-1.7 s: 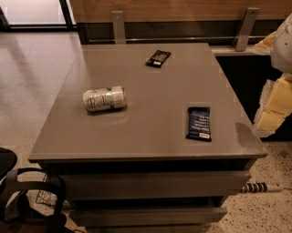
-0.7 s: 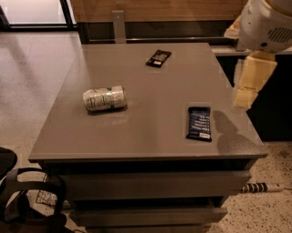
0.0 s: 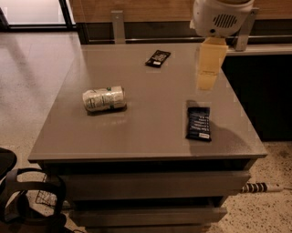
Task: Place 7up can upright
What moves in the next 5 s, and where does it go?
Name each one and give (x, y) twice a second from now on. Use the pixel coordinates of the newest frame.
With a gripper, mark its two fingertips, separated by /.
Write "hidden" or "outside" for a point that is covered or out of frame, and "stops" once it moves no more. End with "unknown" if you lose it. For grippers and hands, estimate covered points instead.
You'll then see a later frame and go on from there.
robot gripper with yellow fingers: (204, 92)/(192, 26) (178, 87)/(168, 26) (166, 85)/(157, 26) (158, 86)/(149, 29) (147, 89)/(138, 36) (138, 94)/(130, 41) (125, 97)/(118, 48) (111, 103)/(105, 56) (107, 111)/(102, 64) (106, 118)/(102, 71) (105, 120)/(103, 72)

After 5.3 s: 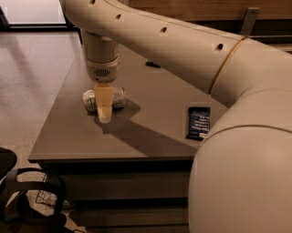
silver and green 7up can: (104, 99) (104, 99) (104, 99) (105, 99) (105, 99) (105, 98) (104, 98) (106, 85) (112, 72) (120, 66) (125, 61)
robot gripper with yellow fingers: (105, 121)/(103, 73) (105, 121)/(102, 74) (104, 122)/(100, 75) (105, 117)/(102, 80) (106, 112)/(103, 86) (106, 109)/(104, 89) (106, 109)/(104, 89) (107, 97)/(106, 76) (111, 86)/(112, 64) (118, 80)/(120, 57) (122, 75)/(124, 50)

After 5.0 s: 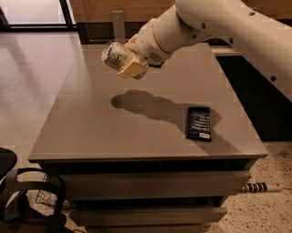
silver and green 7up can: (125, 61) (119, 63) (108, 69) (107, 70) (104, 73) (97, 77) (90, 82) (87, 88) (86, 91) (86, 95) (84, 101)
robot gripper with yellow fingers: (122, 75)/(124, 50) (115, 77)/(117, 52) (103, 83)/(107, 57) (101, 84)/(106, 58) (98, 86)/(104, 61) (89, 90)/(97, 66) (81, 93)/(90, 71) (77, 98)/(87, 77) (75, 101)/(86, 80) (74, 105)/(86, 84) (72, 110)/(84, 89)

